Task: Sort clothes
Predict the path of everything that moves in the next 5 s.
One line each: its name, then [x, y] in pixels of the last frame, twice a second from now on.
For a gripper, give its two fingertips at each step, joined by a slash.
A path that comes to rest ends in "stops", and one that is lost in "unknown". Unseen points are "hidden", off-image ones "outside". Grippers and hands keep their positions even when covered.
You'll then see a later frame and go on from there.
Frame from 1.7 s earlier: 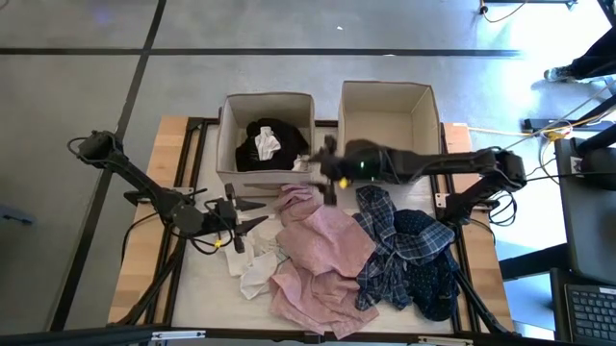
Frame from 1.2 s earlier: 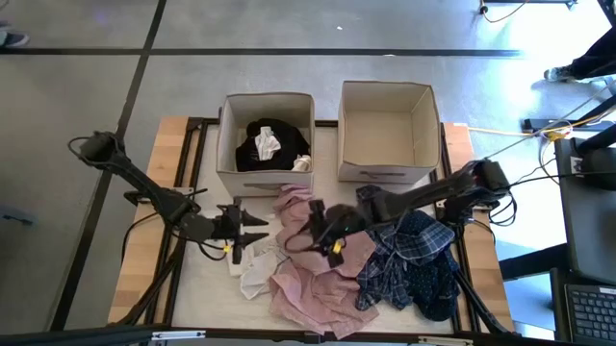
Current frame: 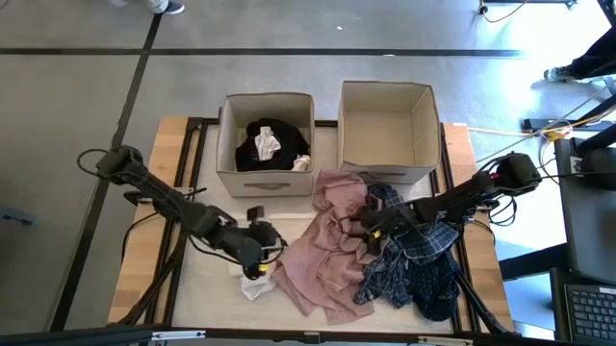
long white sock: [261, 263] [261, 263] [261, 263] [261, 263] [264, 256] [268, 249] [269, 224] [261, 167] [245, 136] [247, 132] [253, 133]
robot's left gripper: [278, 238]/[278, 248] [258, 249]/[260, 258] [256, 254]/[259, 262] [256, 259]/[257, 262] [259, 254]/[259, 254] [263, 231]/[263, 231] [267, 201]/[268, 201] [248, 150]/[248, 151] [236, 104]/[237, 104] [236, 77]/[237, 77] [248, 83]/[248, 84]

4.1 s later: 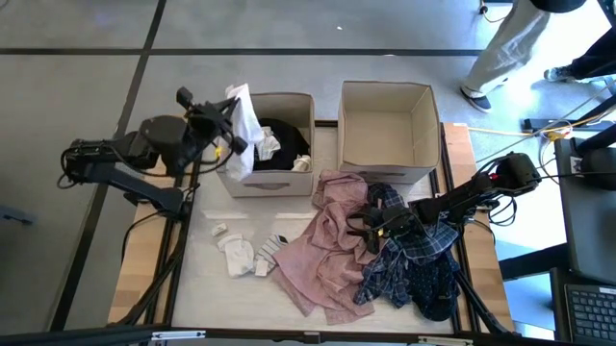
long white sock: [242, 131] [248, 132] [255, 133] [260, 135] [261, 138] stops
robot's left gripper: [238, 97]/[238, 98] [235, 74]/[236, 75] [250, 89]/[250, 90] [260, 107]/[260, 107] [260, 110]/[264, 114] [273, 140]/[279, 150] [272, 196]/[274, 208] [271, 232]/[273, 244] [265, 254]/[267, 266] [263, 263]/[264, 274] [264, 262]/[265, 273]

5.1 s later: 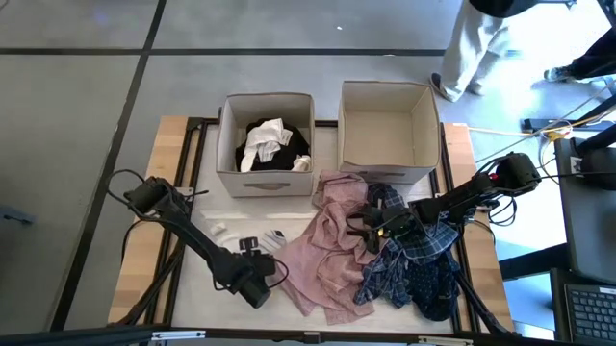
striped white sock: [269, 249] [271, 247] [273, 246] [274, 244] [269, 207] [264, 170] [259, 133] [253, 140] hidden [246, 157] [246, 157]
robot's left gripper: [262, 260]/[264, 271] [262, 259]/[263, 267] [263, 260]/[263, 261] [269, 244]/[270, 245] [271, 200]/[272, 201] [265, 148]/[266, 149] [254, 120]/[256, 121] [250, 119]/[258, 126] [265, 151]/[273, 163] [262, 204]/[266, 217] [258, 233]/[260, 246]

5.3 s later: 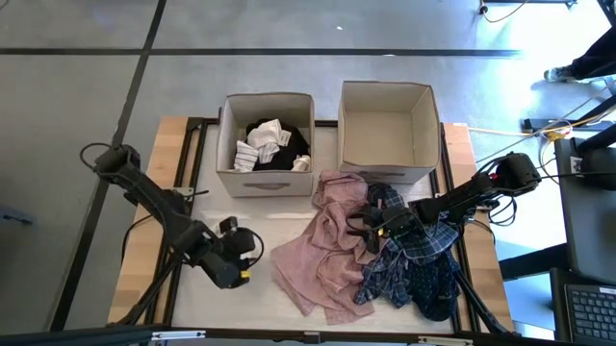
white sock with tag: hidden hidden hidden [233, 249] [242, 247] [268, 216] [269, 169] [266, 145] [266, 157] stops
robot's left gripper: [254, 245]/[256, 257] [249, 257]/[252, 269] [246, 255]/[248, 266] [248, 260]/[248, 261] [258, 253]/[258, 254] [272, 215]/[272, 216] [268, 155]/[269, 155] [256, 118]/[258, 119] [254, 116]/[263, 125] [271, 179]/[276, 192] [273, 207]/[277, 220]

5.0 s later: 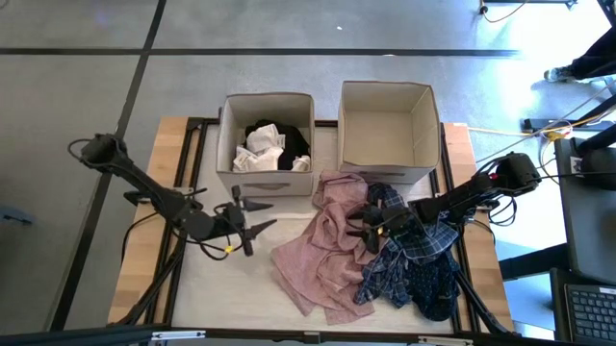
pink shirt: [328, 252] [328, 252] [328, 252] [328, 251] [326, 250] [324, 248] [329, 234] [356, 180] [383, 126] [403, 99] [400, 103]
robot's right gripper: [346, 234]/[346, 220] [343, 237]/[342, 222] [336, 245]/[334, 229] [331, 243]/[329, 228] [329, 242]/[328, 230] [329, 230]/[329, 229] [339, 198]/[339, 197] [362, 137]/[363, 137] [407, 51]/[408, 50] outside outside

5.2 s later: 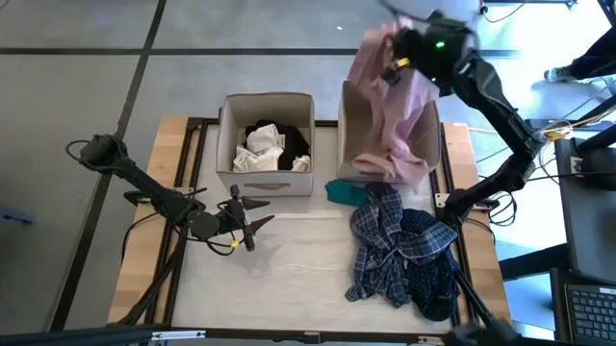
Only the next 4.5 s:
pink shirt: [393, 108] [392, 128] [389, 135] stops
robot's right gripper: [393, 35]/[394, 33] [380, 98]/[381, 97] [378, 116]/[382, 111] [375, 112]/[385, 97] [345, 176]/[346, 156] [341, 215]/[339, 197] [348, 214]/[350, 197] [344, 204]/[350, 190] [346, 199]/[347, 197] [344, 196]/[344, 196]

